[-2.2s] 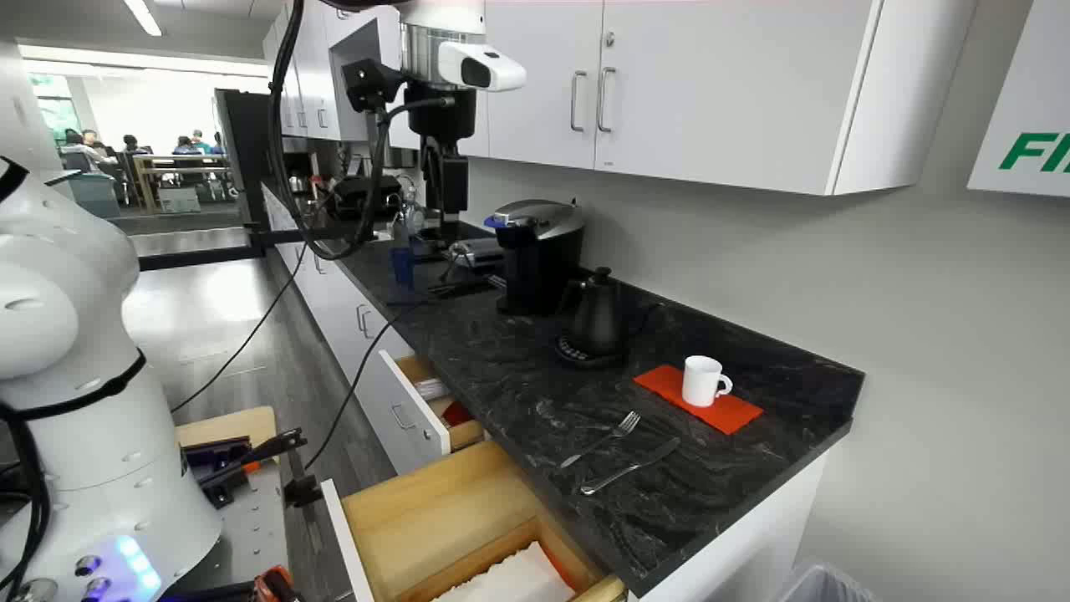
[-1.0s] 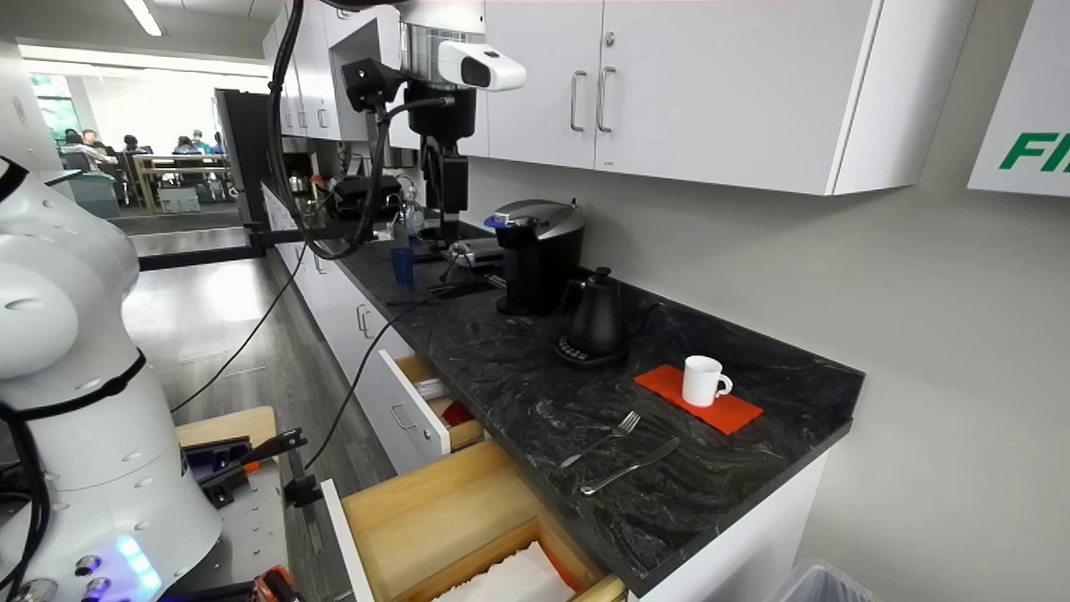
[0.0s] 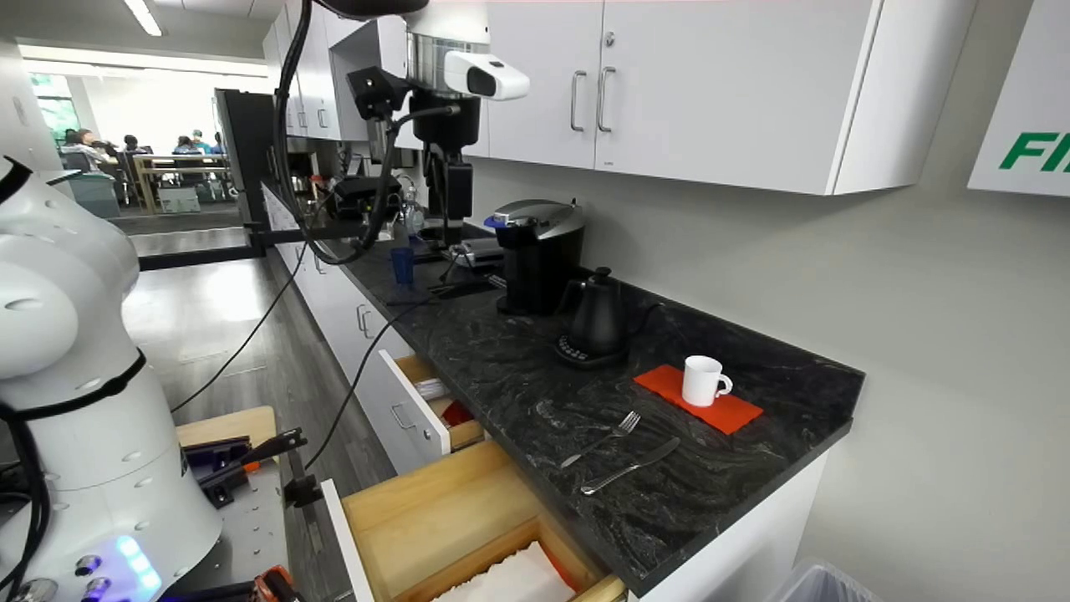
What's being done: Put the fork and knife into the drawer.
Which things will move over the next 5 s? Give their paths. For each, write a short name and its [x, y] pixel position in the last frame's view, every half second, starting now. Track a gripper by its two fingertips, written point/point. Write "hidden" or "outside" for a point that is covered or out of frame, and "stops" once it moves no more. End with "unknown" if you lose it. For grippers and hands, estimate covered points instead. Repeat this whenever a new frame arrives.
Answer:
gripper: [454, 242]/[439, 216] [508, 287]/[485, 262] [549, 306]/[521, 283] [571, 338]/[539, 315] [571, 375]/[540, 351] [571, 376]/[540, 352] [582, 453]/[554, 425] [631, 453]/[601, 429] [650, 452]/[621, 428] [652, 448]/[626, 423] [647, 439]/[621, 414]

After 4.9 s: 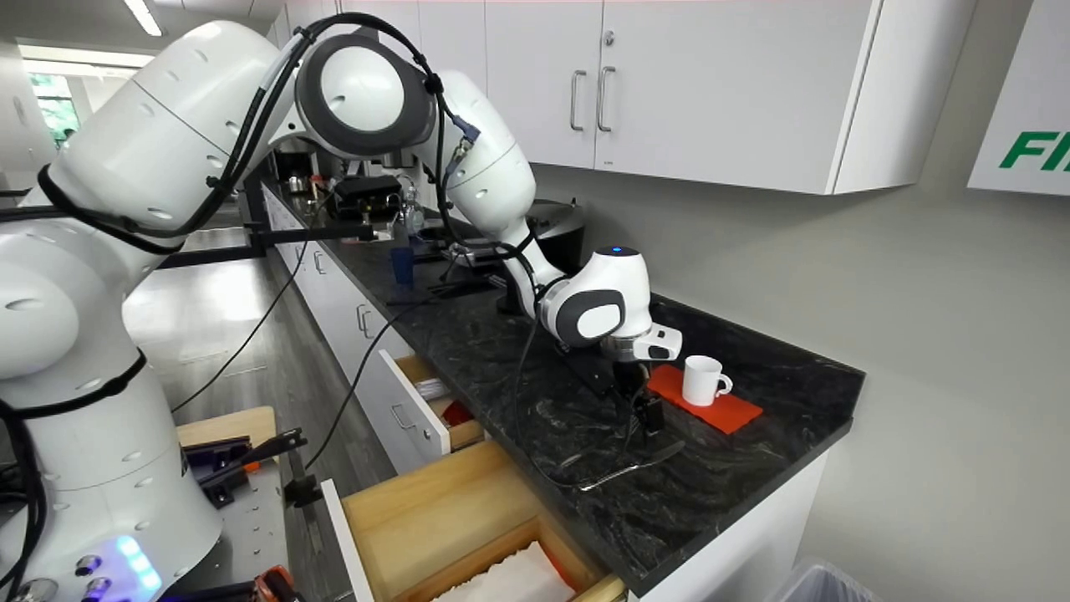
silver fork: [604, 440] [604, 440] [604, 440] [604, 440] [604, 440] [605, 440] [610, 441] [618, 430] [607, 431] [537, 458] [470, 480]
gripper: [651, 443]/[625, 418] [624, 435]/[601, 410] [607, 455]/[585, 428] [607, 455]/[582, 429] [609, 458]/[578, 433] [605, 460]/[587, 446] [600, 456]/[596, 453] [610, 441]/[607, 439] [596, 442]/[593, 439] [521, 469]/[519, 464] [454, 490]/[452, 486]

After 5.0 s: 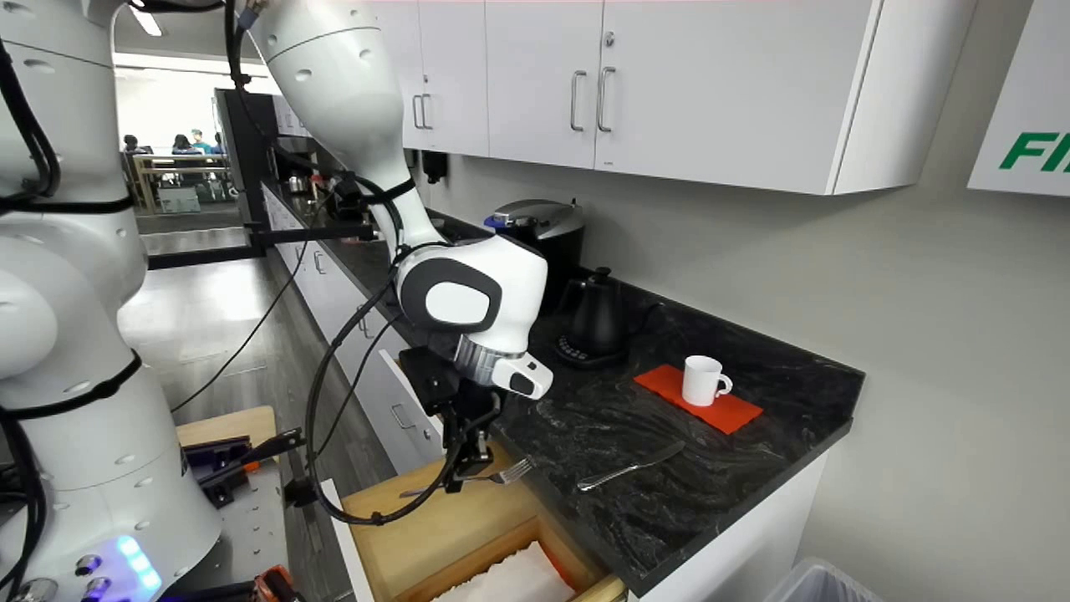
silver fork: [470, 480] [454, 504] [469, 535] [498, 555] [513, 588] [517, 597] stops
gripper: [454, 490]/[452, 486] [437, 509]/[435, 505] [451, 552]/[449, 547] [482, 559]/[480, 554] [504, 566]/[489, 543] [551, 512]/[526, 480] [577, 481]/[551, 453] [594, 480]/[568, 451] [598, 479]/[574, 449] [623, 477]/[597, 448] [632, 488]/[611, 464]

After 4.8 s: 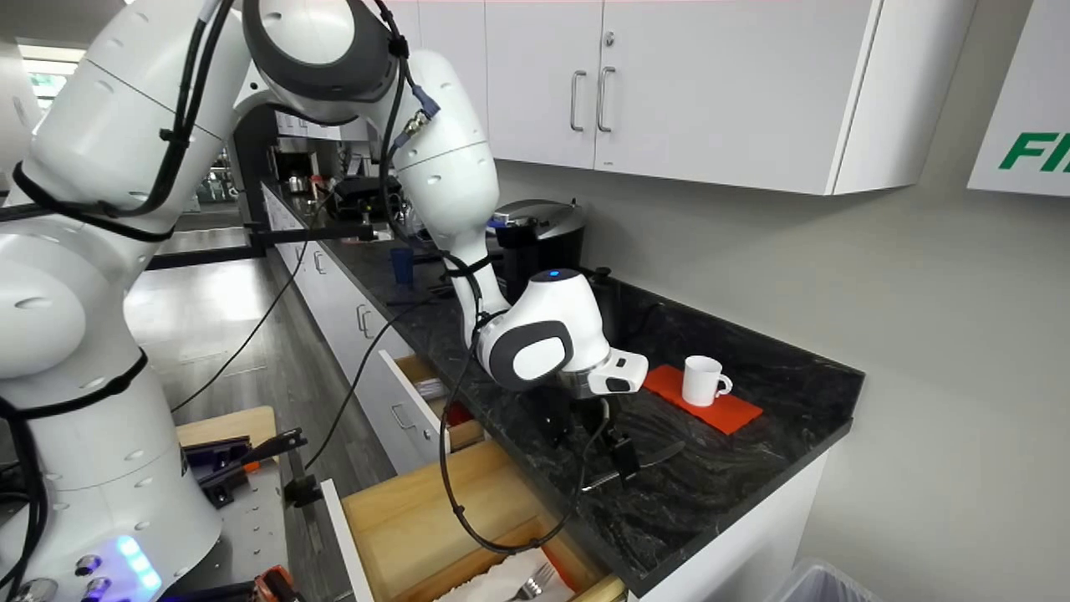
silver table knife: [634, 467] [635, 467] [647, 480] [617, 472] [566, 473] [520, 482] [495, 499] [477, 520] [504, 569] [537, 598] [542, 597]
gripper: [631, 484]/[606, 456] [633, 485]/[620, 470] [631, 486]/[628, 482] [607, 480]/[604, 475] [555, 474]/[552, 469] [507, 486]/[504, 480] [485, 503]/[481, 497] [467, 530]/[463, 523] [456, 550]/[448, 534] [465, 559]/[444, 518] [468, 560]/[445, 510]

